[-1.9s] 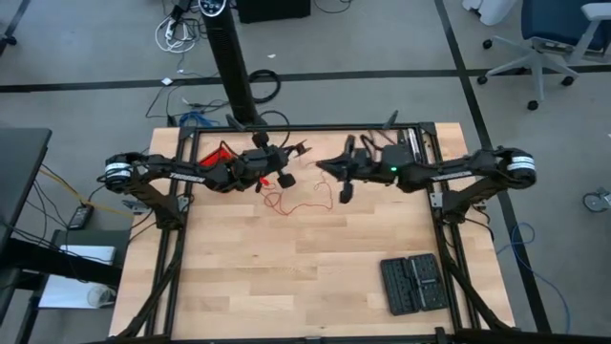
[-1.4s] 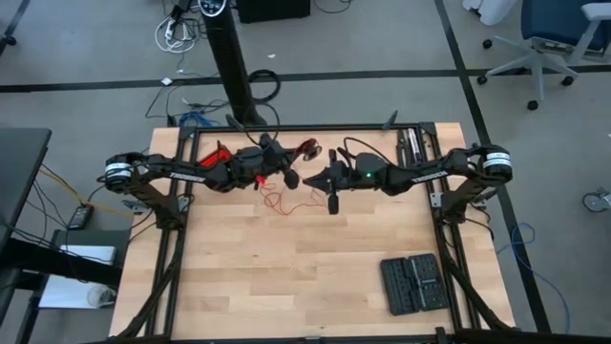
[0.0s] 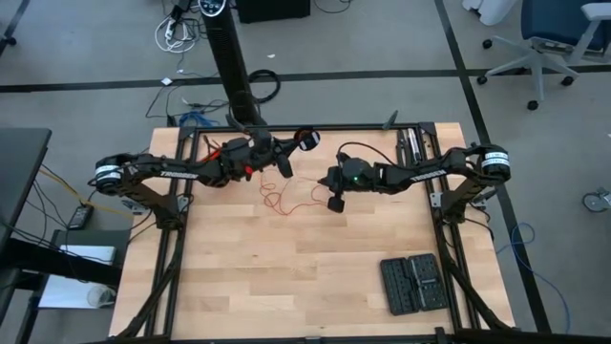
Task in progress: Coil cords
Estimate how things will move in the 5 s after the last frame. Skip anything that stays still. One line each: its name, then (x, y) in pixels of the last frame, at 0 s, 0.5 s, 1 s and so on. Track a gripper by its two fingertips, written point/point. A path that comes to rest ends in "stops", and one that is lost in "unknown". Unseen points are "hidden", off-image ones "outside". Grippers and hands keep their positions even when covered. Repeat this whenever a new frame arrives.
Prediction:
small wire spool: (307, 139) (308, 148) (309, 160) (310, 162) (311, 152) (310, 144) (308, 141) (308, 139) (304, 143) (301, 144) (298, 144)
robot's left gripper: (301, 140)/(301, 140) (301, 142)/(301, 142) (303, 159)/(303, 159) (303, 161)/(303, 161) (304, 146)/(304, 146) (303, 146)/(303, 146) (300, 141)/(301, 141) (300, 138)/(300, 138) (298, 144)/(298, 144) (295, 151)/(295, 151) (290, 144)/(291, 144)
robot's right gripper: (319, 182)/(319, 182) (322, 184)/(322, 184) (343, 185)/(345, 181) (332, 185)/(334, 180) (326, 168)/(327, 164) (311, 170)/(312, 166) (314, 173)/(314, 169) (309, 170)/(310, 165) (322, 152)/(323, 152) (323, 145)/(323, 145) (314, 139)/(314, 138)

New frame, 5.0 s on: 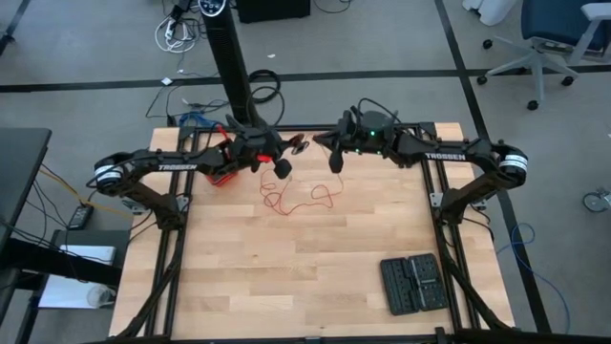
robot's left gripper: (290, 144)/(291, 144) (299, 137)/(299, 137) (304, 140)/(304, 140) (299, 142)/(299, 142) (301, 150)/(301, 150) (300, 151)/(300, 151) (301, 149)/(301, 149) (300, 148)/(300, 148) (299, 148)/(299, 148) (300, 145)/(300, 145) (301, 143)/(301, 143)
robot's right gripper: (314, 139)/(314, 138) (300, 161)/(300, 161) (311, 157)/(311, 156) (326, 161)/(327, 156) (341, 165)/(342, 161) (326, 167)/(326, 163) (319, 164)/(319, 160) (318, 164)/(318, 162) (318, 157)/(319, 153) stops

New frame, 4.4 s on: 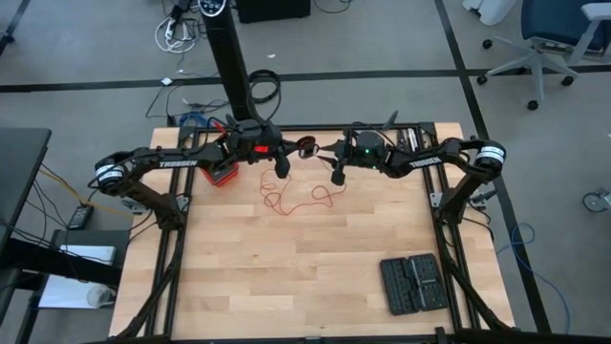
robot's right gripper: (318, 157)/(319, 150) (317, 158)/(319, 151) (318, 156)/(318, 153) (318, 152)/(318, 152) (317, 157)/(317, 157) (321, 149)/(321, 149) (319, 145)/(319, 145) (309, 155)/(309, 155) (302, 156)/(302, 156) (308, 164)/(308, 162) (316, 167)/(316, 162)

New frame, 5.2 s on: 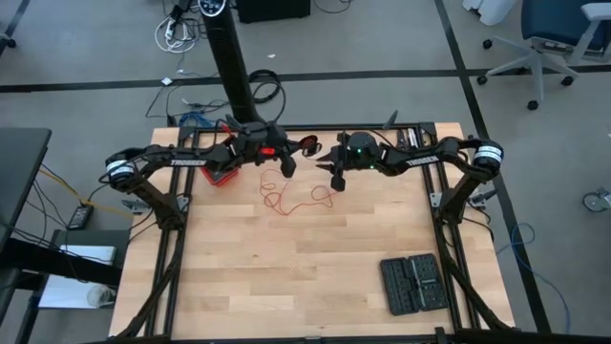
small wire spool: (310, 146) (309, 146) (311, 153) (305, 155) (301, 161) (303, 169) (308, 172) (309, 170) stops
robot's left gripper: (303, 145)/(303, 145) (302, 145)/(302, 145) (305, 151)/(305, 151) (296, 156)/(296, 156) (294, 157)/(294, 157) (294, 164)/(294, 164) (302, 167)/(302, 167) (305, 165)/(305, 165) (302, 160)/(304, 168) (299, 158)/(301, 167) (304, 152)/(306, 161)
robot's right gripper: (316, 166)/(317, 162) (318, 163)/(318, 163) (323, 153)/(323, 153) (316, 152)/(316, 151) (309, 164)/(310, 160) (316, 164)/(316, 161) (314, 170)/(313, 166) (313, 167)/(313, 166) stops

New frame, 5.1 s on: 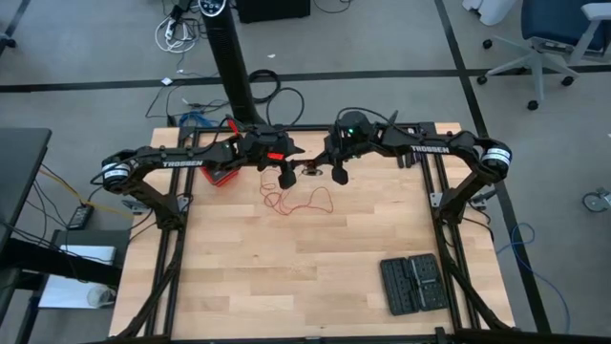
small wire spool: (311, 168) (308, 165) (309, 165) (309, 164) (307, 156) (305, 144) (303, 133) (302, 128) (302, 123) (302, 120) (302, 118)
robot's left gripper: (304, 152)/(306, 161) (303, 155)/(305, 164) (303, 158)/(304, 162) (301, 160)/(301, 160) (302, 159)/(302, 159) (304, 149)/(304, 149) (298, 136)/(298, 136) (293, 129)/(293, 129) (294, 127)/(294, 127) (294, 122)/(294, 122) (295, 120)/(295, 120)
robot's right gripper: (314, 163)/(314, 163) (312, 161)/(312, 161) (311, 161)/(311, 161) (313, 158)/(312, 153) (321, 149)/(321, 145) (319, 160)/(320, 157) (304, 173)/(304, 170) (300, 172)/(300, 169) (300, 174)/(300, 170) (296, 169)/(297, 164) (294, 165)/(295, 160)

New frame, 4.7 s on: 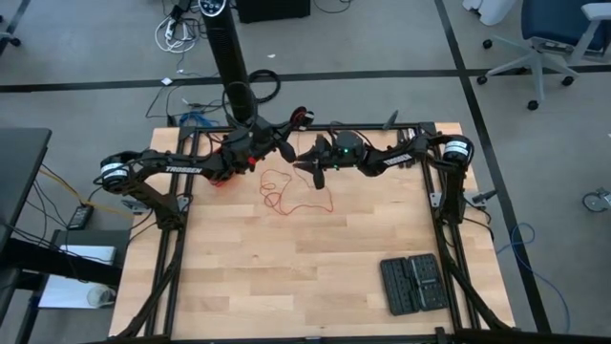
small wire spool: (302, 118) (303, 118) (304, 118) (303, 120) (303, 119) (303, 119) (305, 131) (306, 142) (294, 135) (293, 142) (288, 157)
robot's left gripper: (294, 122)/(294, 122) (295, 120)/(295, 120) (296, 121)/(296, 121) (297, 125)/(297, 125) (295, 122)/(295, 122) (295, 119)/(295, 119) (295, 124)/(295, 124) (299, 141)/(299, 142) (285, 134)/(285, 134) (286, 138)/(286, 138) (283, 157)/(283, 157)
robot's right gripper: (293, 165)/(294, 160) (295, 167)/(295, 162) (296, 168)/(296, 164) (306, 168)/(305, 165) (299, 178)/(298, 173) (297, 177)/(296, 172) (301, 172)/(301, 171) (312, 158)/(312, 158) (322, 155)/(322, 155) (331, 148)/(331, 148) (330, 144)/(330, 144)

